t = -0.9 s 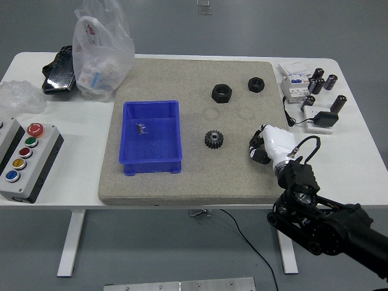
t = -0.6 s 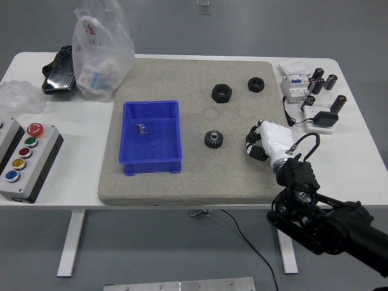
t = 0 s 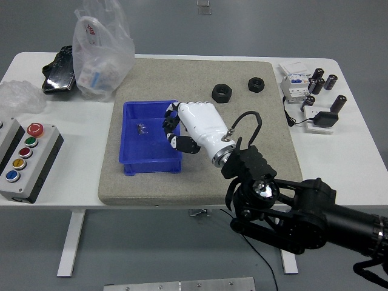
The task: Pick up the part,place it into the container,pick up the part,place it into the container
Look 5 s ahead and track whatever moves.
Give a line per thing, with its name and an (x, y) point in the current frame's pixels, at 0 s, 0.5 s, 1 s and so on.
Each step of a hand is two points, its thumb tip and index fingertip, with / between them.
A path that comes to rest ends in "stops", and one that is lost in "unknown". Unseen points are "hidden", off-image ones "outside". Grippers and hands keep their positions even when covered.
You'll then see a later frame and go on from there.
small black gear: (170, 124) (156, 138) (155, 154) (140, 149) (135, 147) (135, 147) (135, 147) (135, 147) (135, 147) (135, 147) (149, 146)
large black gear: hidden (214, 139) (214, 139) (214, 139) (214, 139) (214, 139) (210, 138) (192, 122) (161, 136) (162, 151) (176, 152)
white and black robot hand: (168, 133)/(167, 116) (155, 147)/(152, 131) (158, 148)/(153, 127) (179, 136)/(183, 108) (196, 142)/(204, 112) (203, 154)/(211, 127) (204, 149)/(208, 129) (187, 133)/(189, 112) (156, 147)/(155, 124) (158, 154)/(154, 129) (156, 139)/(159, 107)

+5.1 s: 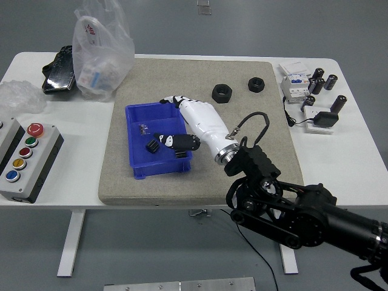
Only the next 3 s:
white and black robot hand: (155, 135)/(161, 102) (232, 99)/(244, 80) (306, 101)/(307, 91) (324, 101)/(313, 87) (327, 99)/(316, 85) stops

